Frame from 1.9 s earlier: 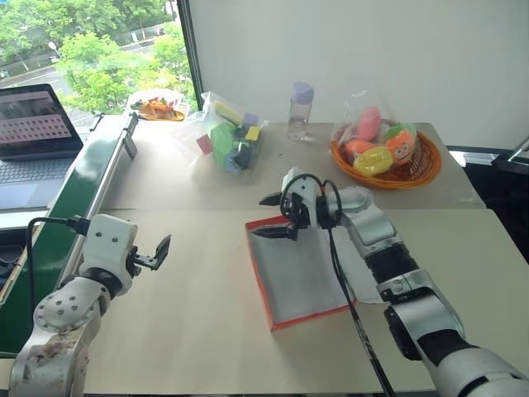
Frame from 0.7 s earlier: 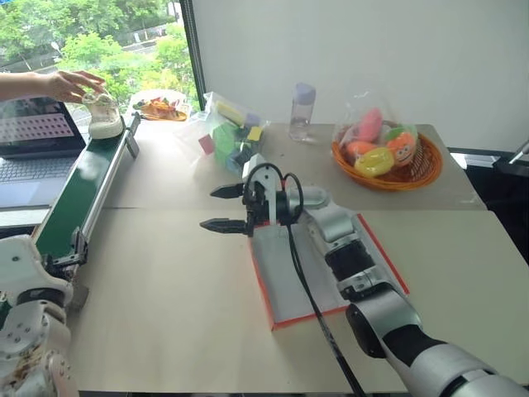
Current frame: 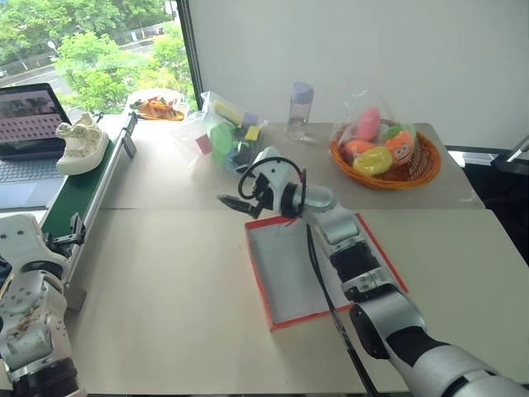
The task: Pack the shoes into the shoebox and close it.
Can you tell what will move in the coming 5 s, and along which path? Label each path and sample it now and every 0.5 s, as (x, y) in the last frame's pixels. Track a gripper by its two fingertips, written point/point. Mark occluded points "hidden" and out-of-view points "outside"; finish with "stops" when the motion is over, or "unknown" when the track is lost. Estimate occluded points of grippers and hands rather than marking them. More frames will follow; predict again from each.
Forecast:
cream clog shoe: (83, 146) (64, 176) (46, 210) (67, 211) (82, 199) (107, 160) (194, 133) (238, 134) (261, 131) (278, 127) (292, 164)
left gripper: (77, 213)/(33, 219) (66, 206)/(20, 211) (40, 203)/(4, 217) (57, 211)/(36, 215) (68, 203)/(58, 202) (94, 166)/(84, 164) (179, 138)/(170, 136) (221, 143)/(214, 140) (230, 151)/(217, 145) (222, 166)/(200, 156) (240, 220)/(223, 202)
right gripper: (217, 197)/(242, 175) (226, 202)/(246, 176) (228, 200)/(249, 175) (230, 199)/(250, 174) (231, 198)/(251, 174) (232, 190)/(249, 169) (234, 154)/(241, 148) (240, 143)/(247, 138) (254, 135)/(261, 131) (276, 133)/(280, 127) (293, 166)/(294, 160)

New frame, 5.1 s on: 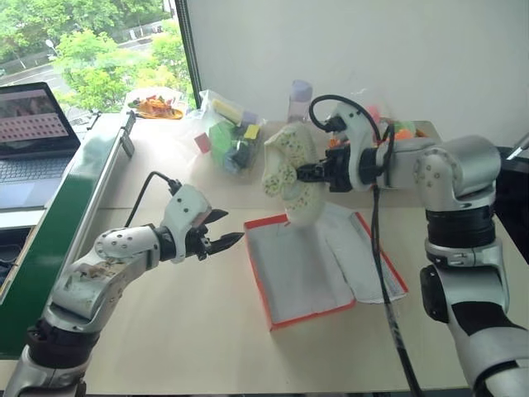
cream clog shoe: (295, 173) (315, 227) (324, 254) (331, 265) (326, 256) (320, 254) stops
cream clog shoe: hidden hidden hidden hidden hidden hidden hidden hidden (82, 136) (67, 163) (50, 195)
red shoebox with hinged lid: (316, 266) (319, 266) (330, 269) (340, 266) (339, 259) (335, 257) stops
left gripper: (245, 233)/(229, 213) (247, 246)/(232, 224) (249, 252)/(233, 231) (249, 255)/(233, 234) (246, 253)/(230, 232) (217, 239)/(195, 221) (113, 220)/(70, 216) (73, 224)/(26, 230) (60, 231)/(14, 241) (45, 232)/(2, 244) (44, 244)/(2, 263)
right gripper: (296, 175)/(297, 169) (312, 223)/(313, 218) (319, 248)/(321, 242) (323, 256)/(326, 248) (309, 238)/(317, 221) (273, 194)/(296, 176) (211, 195)/(224, 168) (186, 203)/(197, 172) (177, 213)/(187, 180) (181, 217)/(192, 184) (199, 233)/(207, 199)

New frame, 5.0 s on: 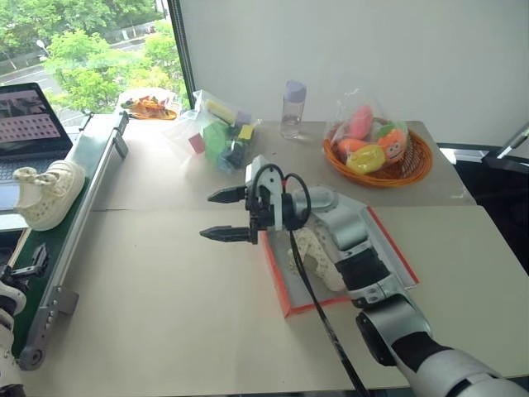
cream clog shoe: (50, 195) (35, 225) (39, 230) (41, 232) (62, 225) (148, 160) (249, 157) (269, 175) (305, 171) (316, 198) (310, 223)
left gripper: (44, 244)/(2, 263) (52, 238)/(8, 252) (59, 234)/(41, 238) (62, 231)/(51, 233) (81, 221)/(70, 222) (164, 161)/(152, 161) (264, 166)/(250, 163) (280, 187)/(267, 182) (254, 195)/(237, 186) (244, 207)/(227, 195) (239, 222)/(224, 207)
right gripper: (199, 233)/(207, 199) (208, 228)/(219, 196) (212, 223)/(223, 192) (212, 221)/(224, 190) (212, 219)/(225, 188) (239, 130)/(246, 125) (263, 145)/(269, 140) (273, 160)/(277, 153) (303, 148)/(308, 142) (309, 174)/(314, 169) (300, 200)/(305, 195)

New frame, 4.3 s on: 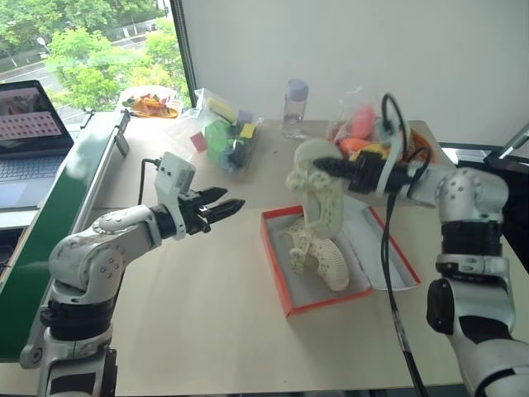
cream clog shoe: (317, 252) (320, 252) (323, 251) (325, 251) (327, 251) (329, 250) (332, 249) (330, 248) (328, 247) stops
cream clog shoe: (318, 189) (312, 213) (306, 238) (302, 258) (301, 259) (301, 259) (305, 260) (304, 259) (302, 258) stops
red shoebox with hinged lid: (333, 256) (332, 255) (331, 254) (330, 253) (331, 253) (332, 252) (336, 252) (334, 251) (332, 249) (341, 239) (326, 242)
left gripper: (246, 201)/(228, 190) (241, 216)/(225, 202) (236, 231)/(222, 214) (233, 242)/(219, 223) (238, 242)/(226, 222) (245, 241)/(234, 220) (255, 244)/(246, 222) (264, 246)/(258, 220) (261, 242)/(254, 208) (252, 245)/(245, 208) (246, 250)/(240, 212)
right gripper: (312, 164)/(317, 159) (304, 190)/(309, 185) (295, 216)/(300, 211) (287, 238)/(293, 232) (283, 251)/(291, 239) (272, 249)/(287, 230) (303, 227)/(323, 211) (358, 236)/(373, 226) (372, 275)/(381, 271) (386, 268)/(392, 265) (361, 246)/(367, 242)

